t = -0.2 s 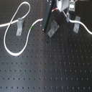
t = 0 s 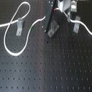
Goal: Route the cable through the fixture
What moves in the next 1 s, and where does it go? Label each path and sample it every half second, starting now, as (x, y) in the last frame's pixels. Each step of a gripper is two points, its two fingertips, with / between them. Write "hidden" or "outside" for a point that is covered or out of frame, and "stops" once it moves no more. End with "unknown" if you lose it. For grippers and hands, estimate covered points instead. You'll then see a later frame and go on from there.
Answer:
robot gripper: (69, 22)/(70, 21) (71, 14)/(72, 13) (72, 13)/(73, 12)

